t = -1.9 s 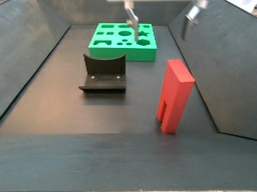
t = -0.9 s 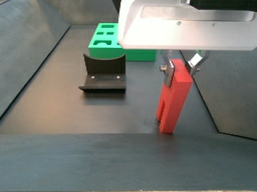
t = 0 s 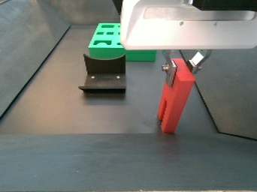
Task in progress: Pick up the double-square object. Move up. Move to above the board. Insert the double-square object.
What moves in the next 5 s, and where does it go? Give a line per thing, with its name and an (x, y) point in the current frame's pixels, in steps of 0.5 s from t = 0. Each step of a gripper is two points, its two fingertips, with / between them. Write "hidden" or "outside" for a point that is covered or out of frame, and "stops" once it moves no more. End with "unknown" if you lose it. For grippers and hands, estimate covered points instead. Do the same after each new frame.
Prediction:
red double-square peg: (175, 95) (179, 81) (202, 61) (212, 42) (205, 26) (192, 14) (169, 7) (155, 2) hidden hidden hidden
gripper: (167, 83)/(187, 82) (170, 69)/(191, 69) (190, 47)/(214, 47) (238, 5)/outside outside outside outside outside outside outside outside

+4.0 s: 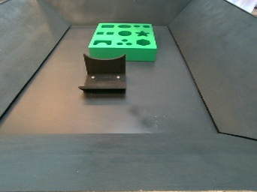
red double-square peg: hidden hidden hidden hidden hidden hidden (114, 1) (104, 4) (100, 6) (103, 10) (102, 12)

